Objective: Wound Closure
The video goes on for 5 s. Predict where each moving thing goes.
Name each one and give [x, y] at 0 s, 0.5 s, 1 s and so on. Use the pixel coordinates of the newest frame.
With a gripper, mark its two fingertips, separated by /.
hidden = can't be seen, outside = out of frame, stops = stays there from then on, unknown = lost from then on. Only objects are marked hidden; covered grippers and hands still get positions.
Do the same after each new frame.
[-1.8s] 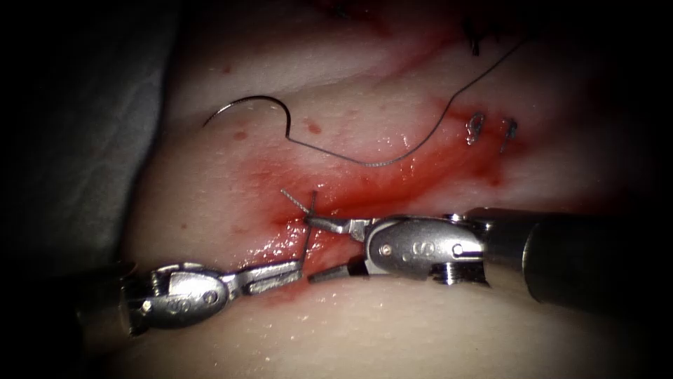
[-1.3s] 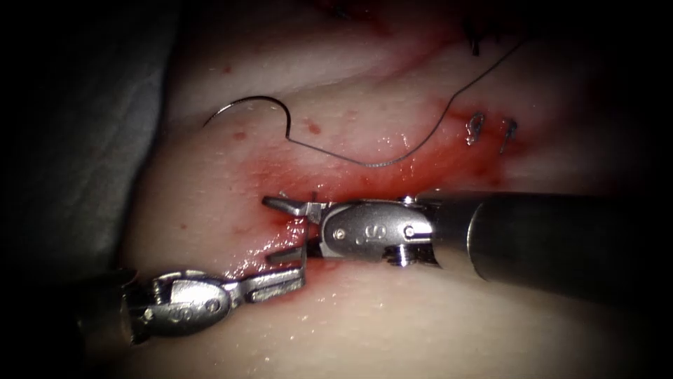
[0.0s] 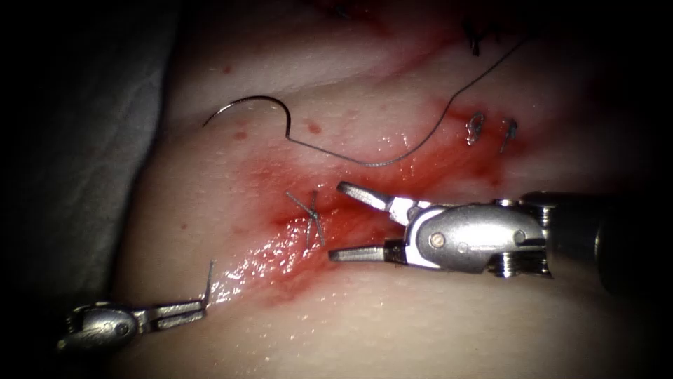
curved suture needle: [256, 102] [256, 102] [256, 102] [256, 102] [255, 106] [254, 106] [258, 83] [327, 93] [391, 115] [421, 123] [425, 115]
long suture thread: [421, 141] [421, 141] [421, 141] [421, 141] [421, 139] [404, 120] [323, 37] [400, 49] [470, 64] [476, 59] [455, 52]
left gripper: [205, 303]/[206, 314] [152, 245]/[162, 289] [154, 137]/[176, 209] [212, 65]/[239, 129] [228, 74]/[251, 128] [228, 87]/[248, 134] [239, 90]/[245, 106] [307, 102]/[313, 114] [371, 125]/[380, 138] [401, 143]/[411, 157] [403, 144]/[413, 158]
right gripper: [339, 186]/[329, 255] [374, 177]/[362, 249] [408, 175]/[394, 247] [417, 181]/[403, 253] [410, 188]/[396, 260] [408, 196]/[394, 268] [424, 202]/[411, 275] [456, 177]/[426, 242] [471, 132]/[430, 189] [464, 93]/[419, 146] [448, 77]/[403, 128]

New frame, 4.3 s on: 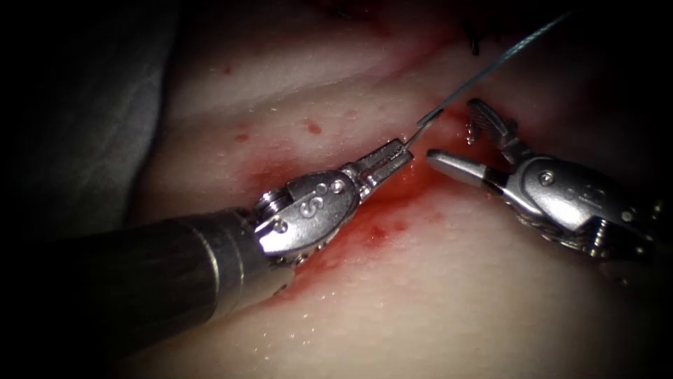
curved suture needle: [420, 128] [424, 114] [427, 117] [427, 123] [429, 127] [439, 143] [465, 139] [456, 148] [438, 162] [421, 171] [407, 171]
long suture thread: [494, 65] [448, 51] [466, 54] [475, 53] [478, 52] [506, 76] [564, 102] [564, 128] [549, 154] [533, 172] [516, 175]
left gripper: [401, 142]/[411, 157] [401, 143]/[411, 158] [406, 145]/[415, 159] [408, 145]/[418, 160] [412, 144]/[422, 158] [377, 121]/[430, 187] [350, 116]/[404, 213] [357, 155]/[392, 226] [371, 205]/[385, 236] [378, 238]/[379, 245] [373, 245]/[374, 252]
right gripper: [471, 101]/[427, 155] [454, 80]/[408, 133] [437, 73]/[394, 120] [434, 76]/[402, 108] [429, 81]/[408, 99] [453, 78]/[437, 93] [468, 78]/[456, 95] [448, 95]/[440, 114] [421, 117]/[416, 136] [399, 131]/[396, 150] [386, 133]/[382, 150]

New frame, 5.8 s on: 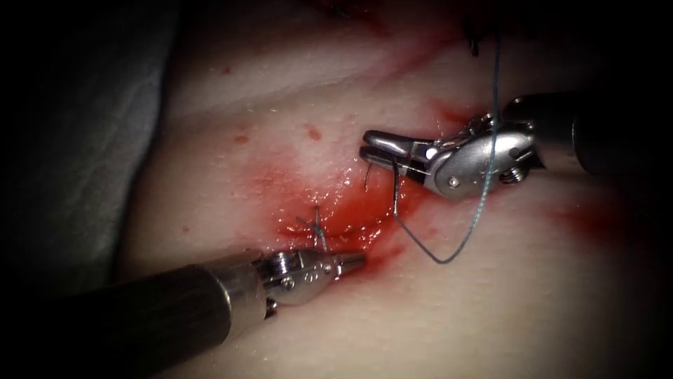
curved suture needle: [385, 172] [378, 189] [377, 202] [380, 190] [373, 177] [356, 183] [359, 200] [359, 225] [360, 231] [359, 229] [358, 224]
long suture thread: [488, 181] [472, 183] [477, 179] [483, 151] [452, 111] [394, 82] [369, 81] [366, 88] [367, 86] [345, 88] [326, 92]
left gripper: [365, 256]/[366, 263] [362, 256]/[363, 264] [361, 256]/[362, 264] [365, 255]/[366, 262] [363, 254]/[363, 261] [346, 258]/[346, 265] stops
right gripper: [364, 136]/[360, 152] [358, 154]/[354, 168] [357, 166]/[353, 181] [358, 156]/[354, 172] [348, 145]/[345, 162] [327, 148]/[325, 164] [331, 162]/[329, 174] [338, 193]/[334, 204] [338, 206]/[335, 217] [332, 197]/[333, 220] [331, 174]/[333, 215]

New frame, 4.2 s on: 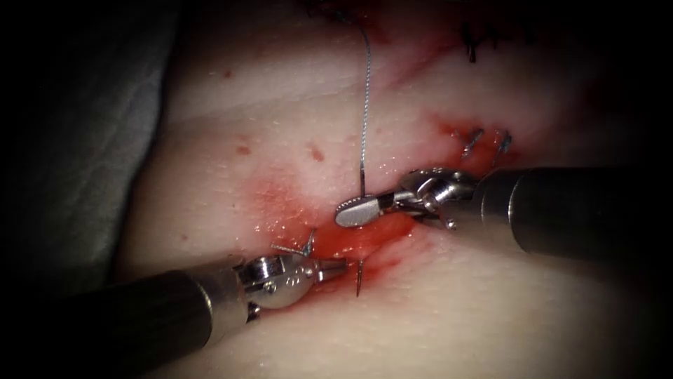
curved suture needle: [361, 232] [358, 227] [359, 223] [361, 215] [360, 223] [362, 242] [364, 228] [365, 225] [368, 239] [370, 256] [373, 273]
long suture thread: [368, 84] [330, 91] [334, 91] [348, 85] [349, 78] [343, 81] [374, 80] [382, 79] [376, 85] [368, 93] [361, 102]
left gripper: [347, 262]/[347, 271] [344, 261]/[344, 270] [343, 260]/[343, 268] [343, 260]/[343, 268] [344, 262]/[344, 270] [342, 264]/[342, 272] [359, 257]/[358, 279] [372, 246]/[368, 279] [380, 260]/[377, 289] [388, 280]/[387, 302] [395, 299]/[397, 314]
right gripper: [338, 210]/[335, 220] [328, 189]/[331, 220] [337, 163]/[336, 208] [342, 153]/[338, 181] [340, 168]/[336, 181] [340, 187]/[337, 211] [398, 180]/[399, 220] [428, 180]/[431, 221] [433, 182]/[435, 216] [433, 184]/[435, 210] [434, 186]/[434, 204]

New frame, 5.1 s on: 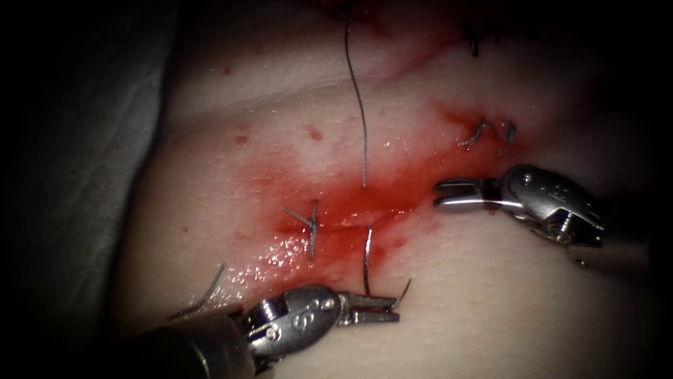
curved suture needle: [373, 277] [396, 201] [407, 171] [410, 186] [412, 195] [414, 198] [411, 198] [409, 198] [404, 208] [402, 214] [398, 222]
long suture thread: [360, 103] [377, 107] [385, 113] [384, 125] [384, 130] [385, 132] [386, 130] [387, 129] [387, 128] [390, 125] [403, 113]
left gripper: [396, 303]/[399, 317] [419, 236]/[421, 253] [431, 210]/[433, 229] [430, 228]/[432, 244] [432, 237]/[432, 253] [434, 241]/[434, 256] [420, 229]/[421, 267] [407, 217]/[408, 279] [359, 234]/[360, 244] [352, 227]/[351, 236] [354, 215]/[354, 222]
right gripper: [434, 186]/[434, 203] [439, 185]/[442, 223] [438, 181]/[445, 218] [423, 177]/[434, 201] [408, 178]/[421, 194] [394, 184]/[407, 194] [389, 174]/[397, 182] [384, 163]/[387, 171] [379, 165]/[381, 176] [378, 168]/[380, 181] [375, 169]/[377, 186]

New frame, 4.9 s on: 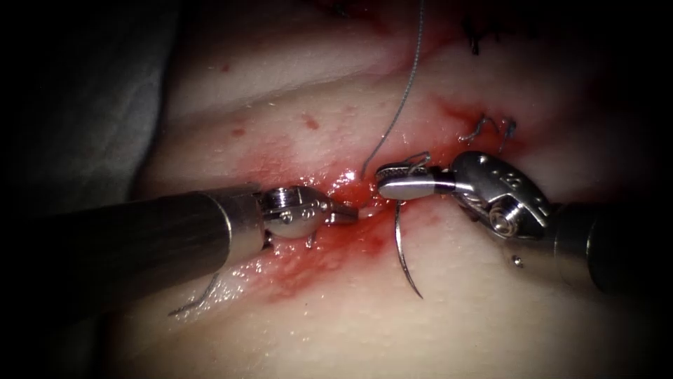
curved suture needle: [401, 225] [387, 208] [369, 177] [364, 173] [360, 175] [359, 190] [360, 192] [360, 194] stops
long suture thread: [400, 112] [419, 119] [393, 114] [376, 116] [371, 117] [373, 121] [379, 123] [384, 124] [378, 124] stops
short suture tail piece: [203, 296] [198, 298] [198, 298] [198, 298] [196, 298] [196, 298] [200, 297] [203, 296] [210, 297] [215, 296] [217, 295]
left gripper: [357, 213]/[357, 220] [341, 224]/[339, 230] [351, 218]/[349, 223] [347, 220]/[345, 225] [347, 219]/[344, 224] [346, 219]/[345, 228] [354, 237]/[355, 261] [362, 256]/[366, 294] [370, 273]/[372, 310] stops
right gripper: [375, 174]/[377, 189] [374, 153]/[374, 171] [360, 128]/[356, 144] [355, 128]/[351, 144] [351, 131]/[346, 147] [347, 149]/[343, 165] [346, 152]/[342, 167] [345, 154]/[342, 170] [342, 158]/[340, 175] [338, 154]/[336, 170] [342, 149]/[340, 165]

